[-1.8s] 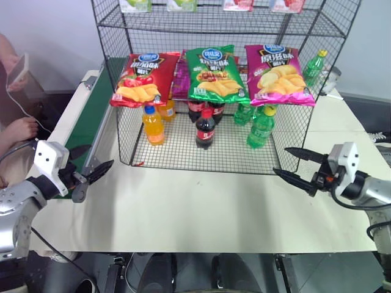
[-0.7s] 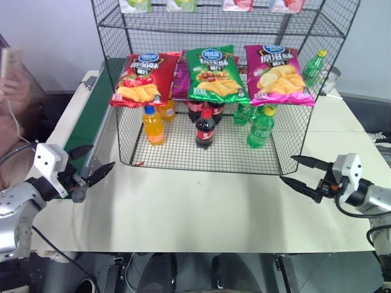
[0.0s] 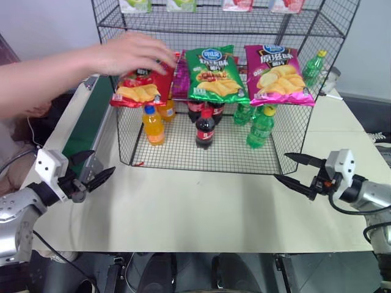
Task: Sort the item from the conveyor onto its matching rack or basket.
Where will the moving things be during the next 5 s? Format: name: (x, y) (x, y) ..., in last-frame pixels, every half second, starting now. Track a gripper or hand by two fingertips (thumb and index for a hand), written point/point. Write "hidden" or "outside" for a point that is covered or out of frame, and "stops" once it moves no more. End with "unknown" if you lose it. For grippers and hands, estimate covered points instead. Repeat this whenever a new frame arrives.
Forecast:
green chip bag: (216, 75) (218, 77) (86, 42) (55, 40) (95, 67) (108, 76) (96, 78) (87, 77) (92, 81) (98, 85) (93, 96)
white smartphone: hidden hidden (42, 96) (39, 97) hidden hidden hidden hidden hidden (2, 72) hidden
left gripper: (95, 151)/(116, 167) (96, 151)/(117, 167) (96, 150)/(117, 166) (92, 150)/(114, 166) (86, 150)/(110, 166) (84, 151)/(109, 167) (83, 150)/(108, 168) (81, 152)/(107, 169) (80, 152)/(106, 168) (79, 151)/(105, 167) (44, 163)/(73, 183)
right gripper: (284, 154)/(273, 175) (282, 153)/(271, 173) (281, 149)/(270, 170) (277, 146)/(266, 167) (271, 146)/(262, 166) (269, 146)/(260, 167) (267, 146)/(258, 167) (261, 148)/(253, 169) (260, 147)/(252, 168) (259, 147)/(251, 167) (228, 151)/(223, 178)
human hand on the right: (166, 73)/(177, 63) (193, 76)/(202, 84) (67, 32)/(68, 28) (55, 38)/(63, 31) (101, 65)/(111, 58) (117, 74)/(124, 68) (101, 82)/(108, 81) (81, 90)/(86, 90) (56, 108)/(61, 110) (32, 126)/(36, 131) (30, 128)/(36, 134)
human hand on the left: outside outside (44, 97)/(31, 105) (41, 98)/(27, 106) outside (38, 109)/(23, 116) outside outside outside (9, 73)/(1, 79) (4, 53)/(1, 43)

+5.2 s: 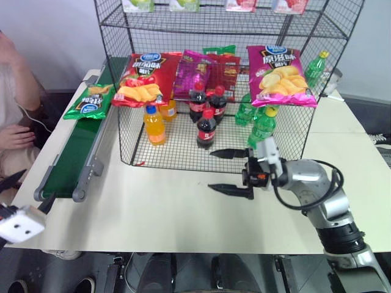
green chip bag: (90, 101) (81, 118) (70, 140) (66, 151) (61, 165) (61, 165) (75, 162) (101, 160) (127, 158) (154, 167) (172, 169)
left gripper: (27, 169)/(55, 193) (10, 183)/(37, 206) (26, 170)/(46, 193) (33, 167)/(53, 189) (39, 161)/(54, 186) (50, 169)/(53, 178) (68, 171)/(68, 175) (95, 169)/(93, 172) (122, 168)/(119, 170) (144, 174)/(141, 176) (161, 176)/(158, 178)
right gripper: (210, 153)/(207, 186) (206, 153)/(205, 186) (209, 154)/(206, 187) (211, 155)/(208, 187) (213, 155)/(209, 186) (213, 154)/(209, 186) (216, 155)/(213, 185) (221, 157)/(221, 184) (226, 158)/(228, 183) (224, 162)/(225, 187) (220, 170)/(221, 197)
human hand on the right: (29, 128)/(35, 134) (27, 130)/(32, 136) (20, 132)/(24, 137) (21, 132)/(25, 137) (22, 131)/(26, 136) (22, 132)/(26, 137) (21, 132)/(26, 137) (21, 132)/(26, 137) (21, 131)/(26, 137) (23, 145)/(28, 150) (25, 158)/(29, 163)

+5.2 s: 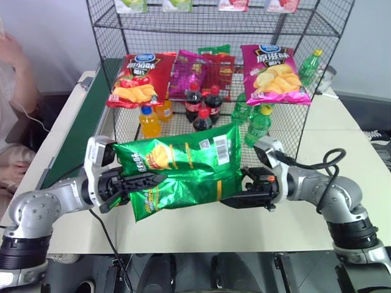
green chip bag: (180, 170) (185, 159) (188, 143) (194, 120) (209, 64) (210, 66) (214, 65) (218, 64) (212, 68) (214, 69) (216, 72)
white smartphone: (0, 37) (4, 45) (8, 57) (12, 67) (13, 68) (13, 69) (12, 70) stops
left gripper: (167, 176)/(164, 178) (154, 168)/(156, 173) (136, 157)/(144, 165) (122, 148)/(136, 159) (127, 146)/(143, 160) (128, 142)/(145, 156) (127, 138)/(145, 152) (126, 134)/(146, 149) (121, 132)/(143, 147) (122, 135)/(143, 151) (109, 144)/(130, 161)
right gripper: (219, 173)/(219, 201) (217, 170)/(215, 185) (217, 158)/(215, 169) (220, 135)/(218, 143) (232, 70)/(233, 76) (230, 72)/(231, 78) (233, 71)/(232, 76) (236, 70)/(233, 75) (216, 59)/(187, 91) (209, 71)/(189, 105) (249, 132)/(236, 161)
human hand on the left: (9, 37)/(1, 38) (13, 44)/(3, 46) (18, 55)/(5, 58) (22, 63)/(8, 67) (24, 63)/(9, 66) (24, 64)/(8, 67) (24, 65)/(7, 68) (23, 66)/(6, 69) (19, 68)/(2, 72) (21, 67)/(5, 71) (23, 68)/(6, 71)

